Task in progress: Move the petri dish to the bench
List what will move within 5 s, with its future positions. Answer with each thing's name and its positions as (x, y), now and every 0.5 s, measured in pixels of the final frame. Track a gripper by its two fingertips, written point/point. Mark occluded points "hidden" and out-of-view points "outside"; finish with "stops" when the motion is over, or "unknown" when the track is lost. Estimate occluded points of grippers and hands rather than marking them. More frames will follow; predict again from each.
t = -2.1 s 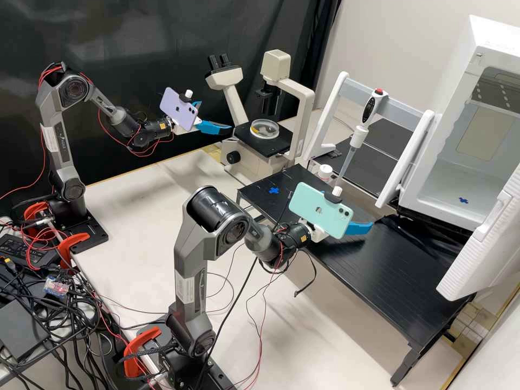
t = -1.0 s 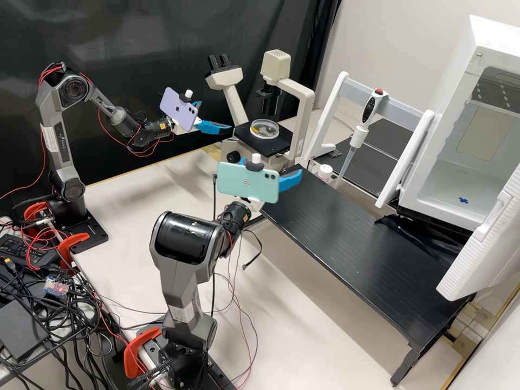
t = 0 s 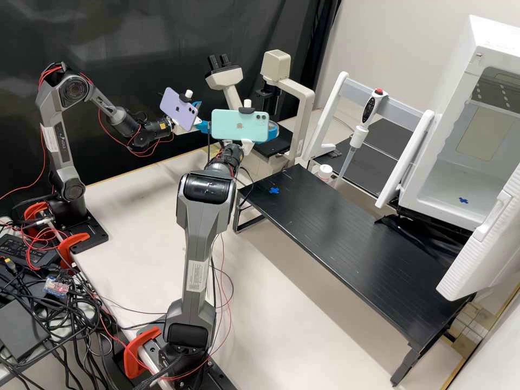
robot's right gripper: (277, 129)/(230, 122) (280, 124)/(234, 116) (283, 128)/(240, 118) (289, 140)/(246, 129) (281, 137)/(237, 127) (277, 136)/(235, 127) (279, 141)/(236, 132) (263, 138)/(219, 127) (274, 132)/(230, 122) (283, 135)/(240, 123) (285, 134)/(243, 119)

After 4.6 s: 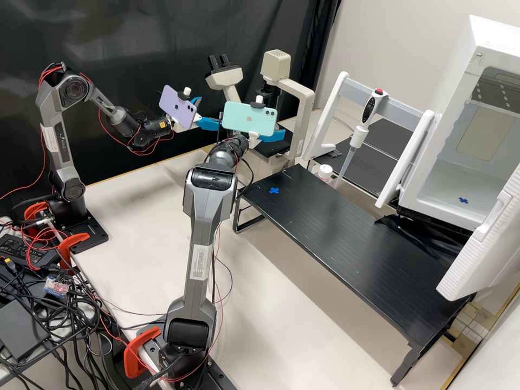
clear petri dish: (265, 129) (265, 129) (265, 129) (265, 129) (265, 129) (265, 129) (265, 130) (266, 131) (269, 149) (273, 167) (277, 182)
robot's right gripper: (285, 131)/(242, 118) (285, 134)/(242, 120) (281, 136)/(239, 123) (285, 140)/(245, 127) (281, 141)/(255, 132) (282, 142)/(256, 133) (280, 143)/(254, 134) (278, 146)/(252, 137) (276, 149)/(248, 140) (275, 162)/(245, 152) (296, 189)/(266, 177)

